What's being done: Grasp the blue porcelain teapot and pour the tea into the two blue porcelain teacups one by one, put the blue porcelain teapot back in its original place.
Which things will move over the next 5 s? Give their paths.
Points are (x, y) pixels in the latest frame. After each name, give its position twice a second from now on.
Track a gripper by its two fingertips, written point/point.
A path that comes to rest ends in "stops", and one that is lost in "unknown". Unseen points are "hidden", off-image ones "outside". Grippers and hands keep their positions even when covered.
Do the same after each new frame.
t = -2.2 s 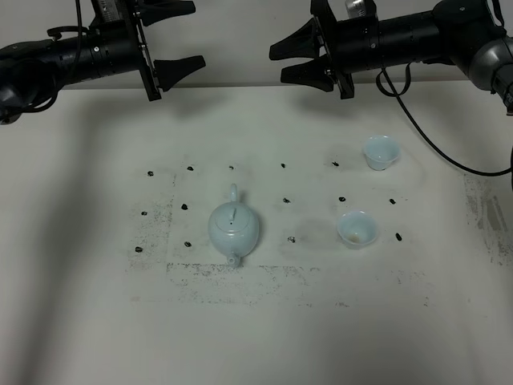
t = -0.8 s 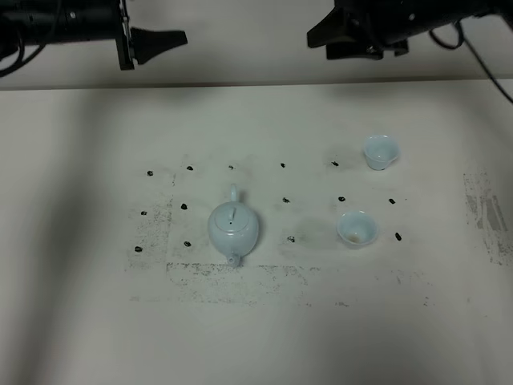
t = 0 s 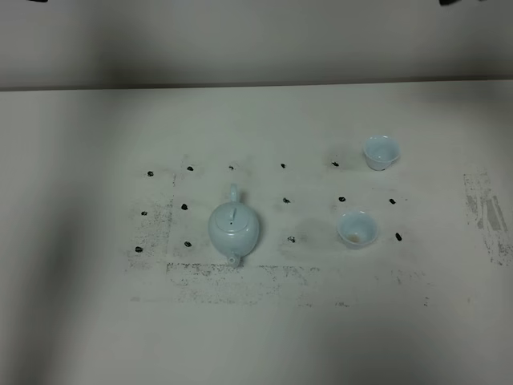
left gripper: (51, 0)/(47, 0) (47, 0)/(42, 0) (47, 0)/(42, 0) (47, 0)/(42, 0) (47, 0)/(42, 0) (47, 0)/(42, 0) (47, 0)/(42, 0) (47, 0)/(42, 0) (47, 0)/(42, 0) (111, 31)/(109, 32) (216, 82)/(219, 85)

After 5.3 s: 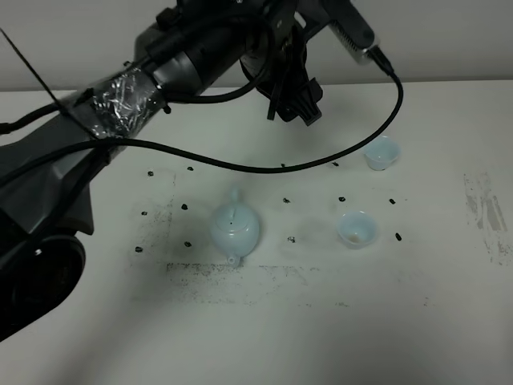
left gripper: (284, 115)/(289, 120) (272, 138)/(278, 143) (261, 162)/(266, 166) (249, 186)/(255, 190) (241, 184)/(247, 188) (240, 183)/(245, 186) (240, 179)/(245, 182) (211, 157)/(217, 161) (185, 166)/(191, 170) (205, 167)/(210, 171) (224, 180)/(227, 185)

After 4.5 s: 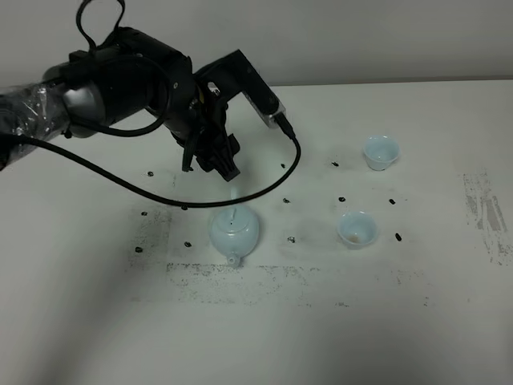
left gripper: (204, 166)/(209, 171) (223, 179)/(226, 185) (224, 190)/(226, 196) (216, 196)/(220, 201) (204, 200)/(209, 204) (195, 196)/(201, 199) (183, 204)/(189, 207) (184, 216)/(190, 218) (163, 211)/(169, 213) (140, 211)/(145, 215) (148, 222)/(152, 227)

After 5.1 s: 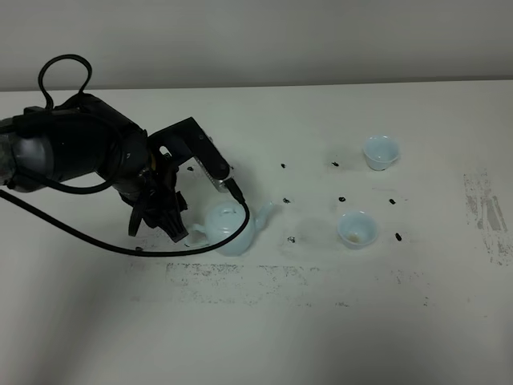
left gripper: (151, 223)/(155, 228) (157, 224)/(161, 229) (160, 230)/(164, 235) (163, 232)/(167, 237) (165, 236)/(169, 240) (170, 242)/(174, 247) (169, 251)/(173, 256) (163, 256)/(169, 261) (163, 256)/(179, 264) (163, 257)/(198, 272) (159, 260)/(196, 276)

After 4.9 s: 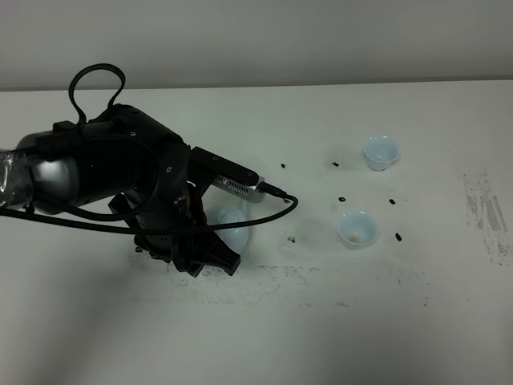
left gripper: (157, 259)/(196, 276) (169, 263)/(196, 277) (176, 263)/(202, 277) (183, 260)/(208, 274) (185, 258)/(211, 272) (186, 258)/(211, 271) (187, 258)/(211, 271) (188, 259)/(210, 270) stops

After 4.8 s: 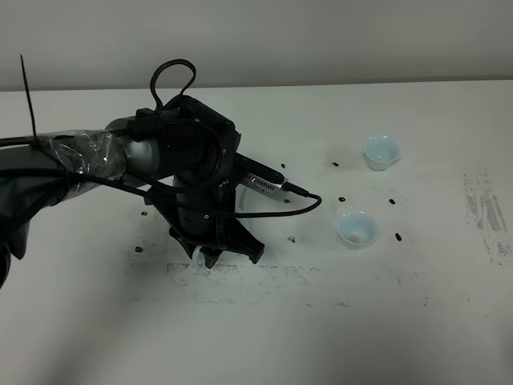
pale blue porcelain teapot: (224, 231) (224, 231) (224, 231) (225, 230) (231, 212) (239, 183) (248, 154) (270, 134) (294, 126) (303, 116) (309, 108)
left gripper: (192, 260)/(209, 269) (191, 262)/(208, 270) (193, 262)/(207, 269) (194, 262)/(205, 268) (199, 237)/(207, 243) (206, 197)/(211, 203) (214, 158)/(216, 164) (238, 132)/(238, 138) (266, 122)/(265, 128) (276, 115)/(276, 121) (284, 111)/(284, 117)

